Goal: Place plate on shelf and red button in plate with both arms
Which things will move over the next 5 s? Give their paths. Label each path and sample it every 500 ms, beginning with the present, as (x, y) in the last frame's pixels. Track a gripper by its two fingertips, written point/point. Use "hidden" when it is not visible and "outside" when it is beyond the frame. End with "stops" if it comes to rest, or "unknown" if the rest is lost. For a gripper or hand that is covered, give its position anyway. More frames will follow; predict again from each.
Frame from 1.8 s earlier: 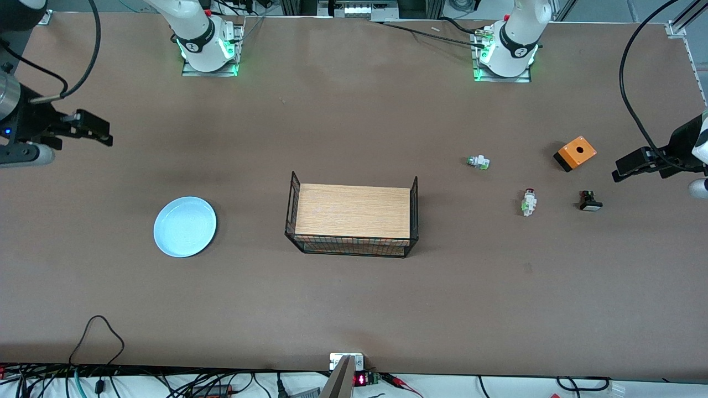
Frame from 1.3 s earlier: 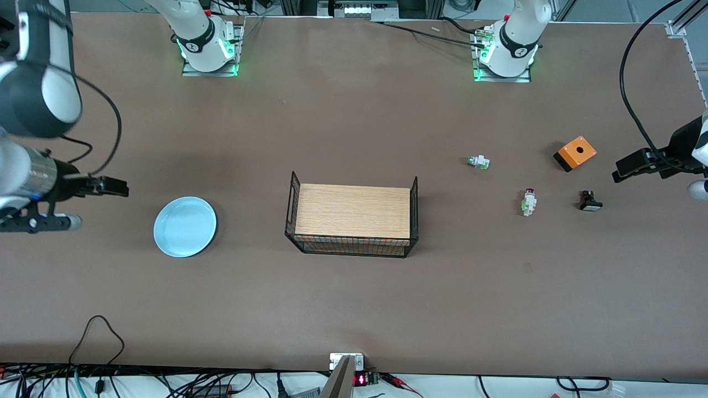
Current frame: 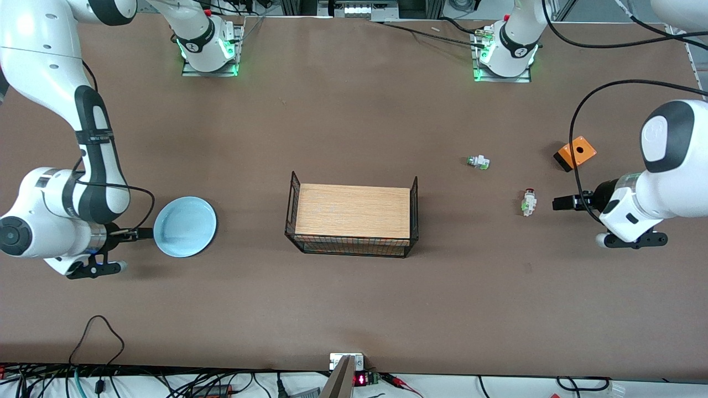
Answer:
light blue plate: (185, 227) (185, 227) (185, 227) (184, 235) (185, 238) (183, 231) (177, 220) (177, 206) (217, 193) (268, 182) (299, 183)
red button with white body: (529, 202) (529, 202) (529, 202) (529, 202) (529, 202) (529, 203) (529, 203) (528, 203) (530, 205) (547, 210) (558, 213)
robot's left gripper: (554, 206)/(589, 205) (542, 213)/(573, 210) (523, 201)/(552, 199) (514, 196)/(541, 193) (508, 197)/(534, 194) (507, 202)/(533, 199) (511, 204)/(537, 200) (514, 202)/(534, 200) (521, 204)/(531, 203) (538, 208)/(548, 207) (559, 212)/(571, 211)
robot's right gripper: (118, 238)/(149, 235) (133, 241)/(160, 237) (143, 244)/(165, 240) (150, 243)/(158, 242) (154, 240)/(154, 240) (151, 235)/(152, 235) (141, 224)/(142, 224) (136, 204)/(137, 204) (172, 188)/(173, 188) (234, 170)/(235, 170) (269, 161)/(270, 161)

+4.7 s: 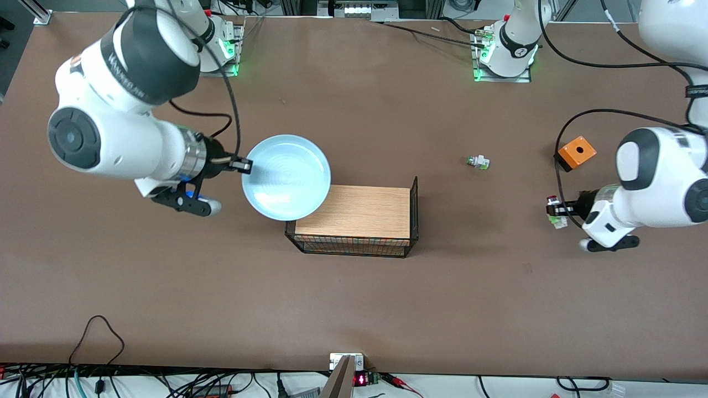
light blue plate: (287, 178) (307, 186) (327, 194) (343, 198) (358, 200) (363, 204) stops
red button with white body: (556, 212) (560, 213) (563, 213) (563, 213) (563, 213) (560, 213) (552, 211) (543, 209) (497, 195) (454, 180) hidden
robot's left gripper: (547, 210)/(558, 209) (563, 214)/(575, 213) (557, 211)/(570, 211) (550, 209)/(563, 210) (554, 210)/(567, 210) (554, 210)/(567, 210) (554, 210)/(567, 210) (543, 207)/(556, 208) (490, 191)/(503, 193) (429, 170)/(442, 173) (389, 175)/(402, 179)
robot's right gripper: (246, 164)/(247, 164) (282, 166)/(283, 166) (296, 183)/(297, 183) (308, 187)/(309, 187) (323, 192)/(324, 192) (329, 195)/(330, 195) (326, 198)/(333, 199) (316, 195)/(345, 201) (298, 184)/(332, 192) (180, 181)/(221, 176) (81, 179)/(125, 172)

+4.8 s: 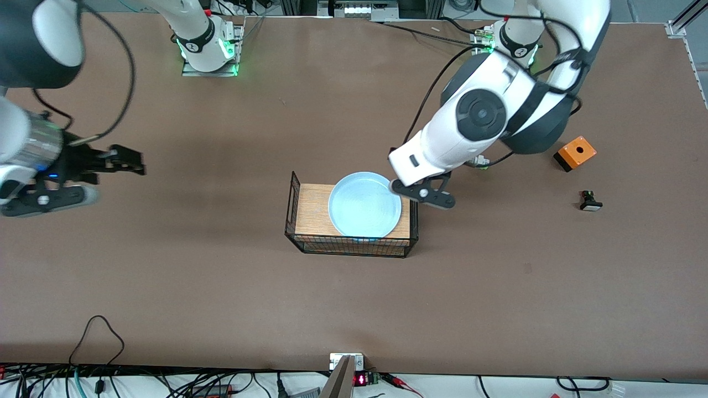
robot's left gripper: (401, 171)/(413, 175) (369, 177)/(381, 181) (363, 187)/(375, 190) (365, 194)/(376, 197) (361, 199)/(384, 205) (361, 192)/(397, 202) (448, 194)/(492, 195) (559, 207)/(599, 195) (604, 190)/(648, 184) (613, 174)/(657, 171) (610, 174)/(652, 171)
robot's right gripper: (99, 179)/(142, 171) (81, 182)/(124, 176) (85, 187)/(127, 183) (66, 160)/(108, 154) (62, 134)/(106, 128) (61, 109)/(107, 101) (61, 107)/(108, 98) (39, 101)/(86, 96) (43, 114)/(89, 109) (27, 119)/(73, 116) (30, 123)/(76, 119)

